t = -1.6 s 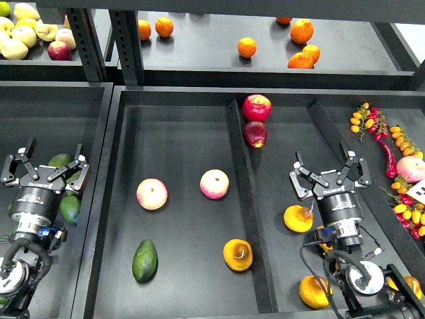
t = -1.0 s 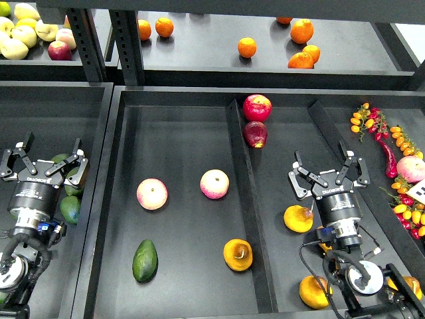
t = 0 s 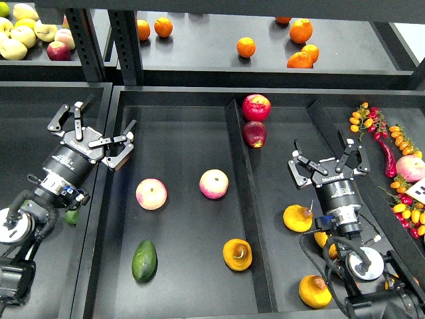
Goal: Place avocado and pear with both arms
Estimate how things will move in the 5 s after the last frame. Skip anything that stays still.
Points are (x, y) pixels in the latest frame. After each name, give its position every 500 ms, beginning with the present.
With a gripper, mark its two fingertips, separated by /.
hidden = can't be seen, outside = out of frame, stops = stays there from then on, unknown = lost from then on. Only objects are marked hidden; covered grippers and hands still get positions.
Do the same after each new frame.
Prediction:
robot's left gripper: (83, 103)/(123, 121) (119, 101)/(139, 142) (142, 111)/(146, 156) (152, 139)/(148, 183) (149, 195)/(124, 225) (164, 238)/(131, 258) (156, 251)/(122, 262) (151, 248)/(117, 259) (150, 250)/(116, 262) (148, 254)/(114, 266) (147, 259)/(116, 271)
robot's right gripper: (342, 140)/(302, 147) (338, 119)/(299, 127) (359, 116)/(319, 122) (371, 112)/(331, 117) (392, 101)/(351, 108) (399, 103)/(357, 109) (399, 104)/(357, 111) (397, 103)/(355, 110) stops

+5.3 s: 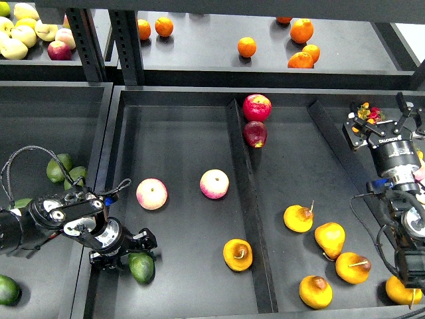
green avocado: (141, 265) (137, 265) (154, 258) (120, 207) (71, 214) (24, 222) (18, 228) (34, 271) (47, 293) stops
robot's left gripper: (140, 261)/(121, 269) (131, 264)/(128, 265) (147, 260)/(146, 260) (121, 204)/(121, 205) (50, 195)/(49, 196) (22, 219)/(11, 232) (20, 219)/(3, 239) (8, 216)/outside (11, 212)/outside (14, 211)/outside (25, 212)/(0, 244)
robot's right gripper: (399, 99)/(356, 106) (399, 98)/(357, 104) (401, 97)/(358, 104) (395, 99)/(353, 107) (365, 103)/(326, 117) (351, 103)/(314, 119) (322, 120)/(293, 146) (313, 128)/(287, 156) (319, 134)/(297, 167) (292, 169)/(293, 208) (267, 206)/(284, 239)

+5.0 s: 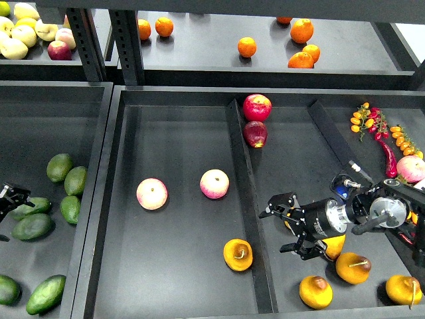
yellow pear: (238, 255) (238, 255) (238, 255) (238, 255) (238, 255) (238, 255) (238, 255) (238, 255) (241, 258) (249, 259) (251, 226)
robot's left gripper: (25, 212)/(0, 244) (30, 212)/(6, 244) (35, 211)/(11, 243) (37, 212)/(14, 243) (38, 213)/(14, 244) (40, 213)/(16, 244) (43, 213)/(19, 244) (44, 213)/(20, 244) (47, 214)/(23, 245) (48, 214)/(25, 245) (51, 214)/(27, 245)
robot's right gripper: (268, 206)/(284, 238) (251, 227)/(270, 257) (244, 230)/(264, 260) (241, 229)/(260, 259) (236, 234)/(255, 263) (237, 238)/(256, 267) (237, 237)/(255, 264) (235, 241)/(250, 263) (245, 259)/(248, 263) (249, 265)/(249, 265) (245, 234)/(246, 234)

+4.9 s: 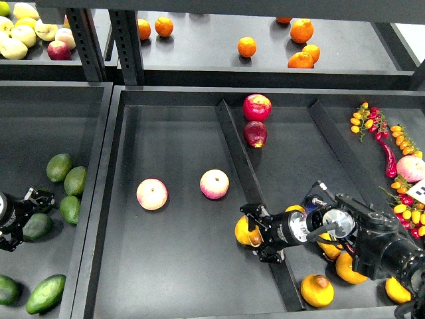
yellow pear: (250, 231) (256, 205) (273, 212) (294, 230) (310, 246) (309, 248) stops
robot's left gripper: (50, 215)/(27, 245) (51, 214)/(27, 245) (53, 214)/(30, 244) (53, 215)/(29, 245) (55, 215)/(31, 246) (55, 215)/(32, 246) (57, 216)/(34, 246) (59, 215)/(36, 246) (59, 214)/(36, 245) (68, 179)/(55, 212) (81, 137)/(84, 173)
robot's right gripper: (247, 243)/(247, 243) (256, 200)/(256, 200) (296, 212)/(296, 212) (304, 233)/(304, 234) (307, 246)/(307, 249) (306, 250)/(307, 259) (309, 248)/(312, 263) (311, 243)/(316, 269) (314, 235)/(322, 269) (323, 211)/(328, 245) (323, 170)/(317, 204)

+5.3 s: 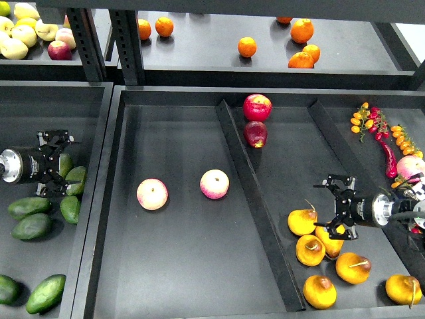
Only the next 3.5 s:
robot's left gripper: (90, 117)/(104, 152) (114, 106)/(139, 135) (107, 91)/(140, 113) (102, 104)/(135, 124) (72, 99)/(112, 111) (89, 139)/(126, 154) (87, 152)/(125, 167) (87, 155)/(124, 170)
robot's right gripper: (312, 145)/(297, 177) (278, 134)/(255, 160) (294, 111)/(263, 130) (311, 104)/(278, 118) (322, 98)/(287, 111) (317, 140)/(283, 154) (317, 169)/(283, 183) (316, 179)/(283, 192)

